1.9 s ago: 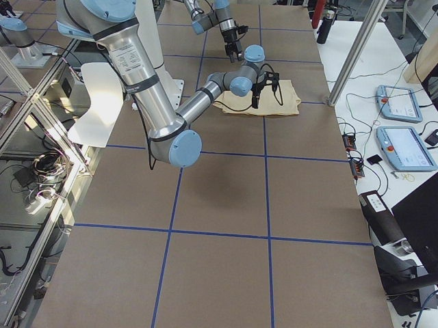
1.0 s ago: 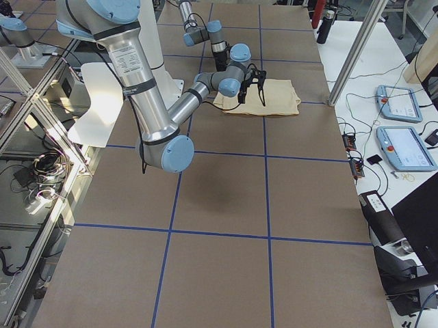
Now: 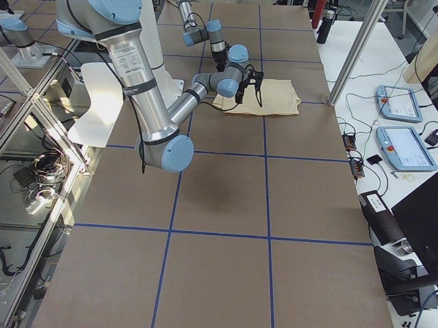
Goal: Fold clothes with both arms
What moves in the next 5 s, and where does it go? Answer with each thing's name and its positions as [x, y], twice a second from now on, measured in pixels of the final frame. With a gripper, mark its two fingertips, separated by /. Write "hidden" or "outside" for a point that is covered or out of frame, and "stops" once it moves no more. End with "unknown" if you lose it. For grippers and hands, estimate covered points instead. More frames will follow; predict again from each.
robot's right gripper: [245, 88]/[241, 102] [233, 91]/[227, 104] [223, 94]/[215, 105] [224, 97]/[216, 107] [225, 99]/[216, 109] [224, 100]/[217, 109] [223, 101]/[218, 108] [221, 103]/[221, 103] stops

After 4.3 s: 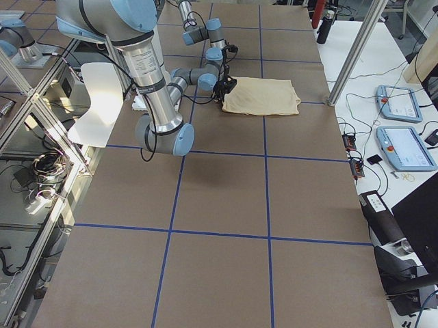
pale yellow shirt: [259, 96] [258, 96] [256, 96] [247, 95] [238, 95] [238, 94] [244, 93] [250, 92] [251, 94] stops
robot's left gripper: [226, 82]/[226, 82] [226, 81]/[226, 82] [223, 80]/[223, 80] [210, 83]/[210, 83] [199, 79]/[199, 80] [203, 77]/[203, 77] [229, 68]/[229, 68] [254, 66]/[255, 66] [257, 68]/[258, 69] [259, 73]/[260, 74] [261, 71]/[267, 74]
robot's right gripper: [221, 101]/[221, 101] [222, 102]/[222, 103] [218, 101]/[218, 102] [206, 99]/[206, 99] [198, 98]/[198, 98] [206, 96]/[205, 96] [227, 89]/[227, 89] [258, 85]/[258, 85] [267, 91]/[267, 91] [268, 98]/[268, 98] [270, 96]/[267, 99]

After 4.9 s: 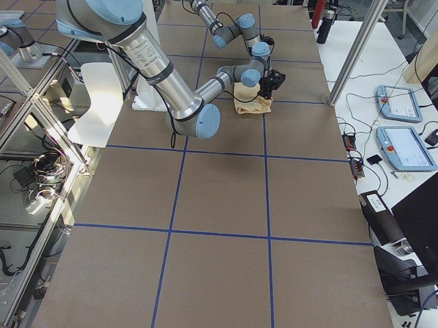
robot's left gripper: [260, 72]/[266, 75] [264, 64]/[271, 67] [264, 54]/[270, 57] [264, 51]/[269, 55] [264, 51]/[270, 54] [264, 50]/[270, 53] [265, 49]/[270, 52] [260, 37]/[263, 40] [258, 23]/[262, 26] [262, 18]/[265, 21] [258, 16]/[259, 22]
robot's right gripper: [269, 96]/[267, 99] [271, 90]/[264, 99] [261, 83]/[257, 94] [256, 87]/[257, 97] [263, 90]/[264, 100] [277, 91]/[278, 100] [285, 88]/[286, 97] [286, 88]/[287, 98] [279, 108]/[280, 121] [275, 126]/[274, 140] [273, 146]/[274, 161]

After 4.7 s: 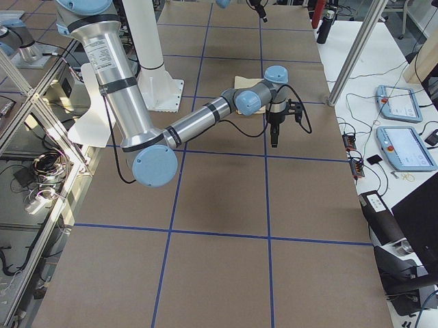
robot's left gripper: [262, 18]/[265, 22] [256, 12]/[255, 19] outside/[250, 2] outside outside/[240, 1] outside/[238, 1] stops
robot's right gripper: [275, 132]/[274, 146] [270, 156]/[273, 172] [257, 179]/[262, 199] [242, 193]/[246, 216] [234, 198]/[235, 221] [229, 205]/[231, 229] [224, 213]/[225, 239] [230, 214]/[229, 239] [236, 211]/[234, 235] stops

